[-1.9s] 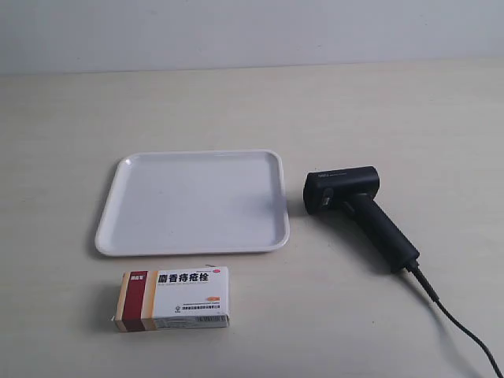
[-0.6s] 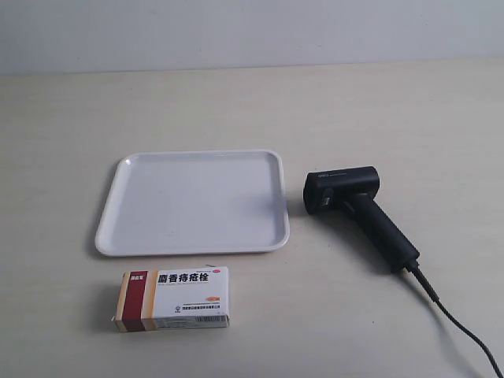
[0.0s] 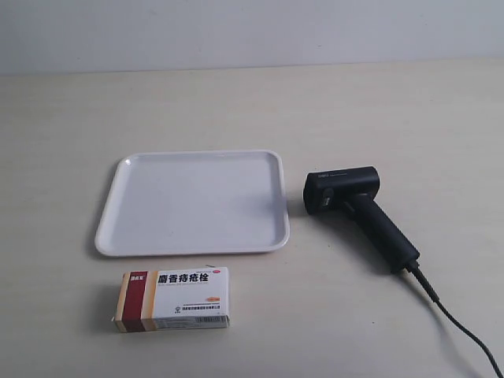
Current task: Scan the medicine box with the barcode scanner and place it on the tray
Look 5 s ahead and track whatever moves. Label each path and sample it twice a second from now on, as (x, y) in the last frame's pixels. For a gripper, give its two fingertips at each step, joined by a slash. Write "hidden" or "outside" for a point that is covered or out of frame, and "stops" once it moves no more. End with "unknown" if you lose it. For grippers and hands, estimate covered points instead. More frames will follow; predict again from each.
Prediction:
white and red medicine box: (172, 299) (172, 299) (172, 299) (178, 259) (177, 216) (171, 189) (171, 192) (171, 193) (171, 192) (174, 198) (175, 201)
black barcode scanner: (362, 211) (362, 211) (362, 211) (362, 211) (362, 211) (361, 211) (357, 212) (364, 189) (375, 161) (375, 181) (376, 193)
robot's left gripper: outside (154, 260)/(154, 261) (165, 250)/(182, 336) (175, 280)/(182, 335) (185, 191)/(192, 237) (169, 177)/(176, 216) (171, 182)/(177, 221) (170, 182)/(176, 221) (170, 174)/(179, 211) (169, 190)/(185, 219) (158, 170)/(189, 219)
robot's right gripper: outside outside outside outside outside (371, 185)/(411, 181) (324, 215)/(375, 192) (337, 171)/(370, 143) (357, 169)/(391, 144) (352, 195)/(388, 177) (346, 192)/(395, 174)

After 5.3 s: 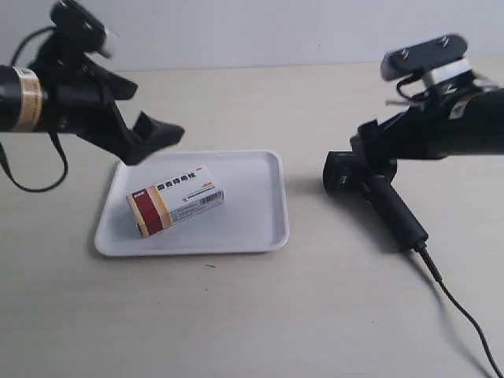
robot's left gripper: (138, 92)/(182, 133) (4, 96)/(6, 97) outside (9, 246)/(11, 247) outside outside outside stops
robot's right gripper: (353, 146)/(414, 126) outside (502, 130)/(502, 130) (502, 133)/(502, 133) (502, 133)/(502, 133) (502, 133)/(502, 133) (502, 133)/(502, 133) (502, 133)/(502, 133) outside outside outside

